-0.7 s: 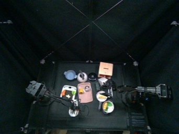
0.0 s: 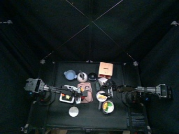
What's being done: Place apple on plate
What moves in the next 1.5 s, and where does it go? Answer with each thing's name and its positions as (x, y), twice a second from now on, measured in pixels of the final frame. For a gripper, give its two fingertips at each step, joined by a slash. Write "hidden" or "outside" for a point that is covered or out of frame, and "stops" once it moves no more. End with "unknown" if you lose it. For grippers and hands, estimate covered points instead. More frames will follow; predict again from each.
red apple: (83, 97) (85, 96) (87, 96) (89, 96)
robot's left gripper: (83, 95)/(83, 102) (86, 94)/(87, 100) stops

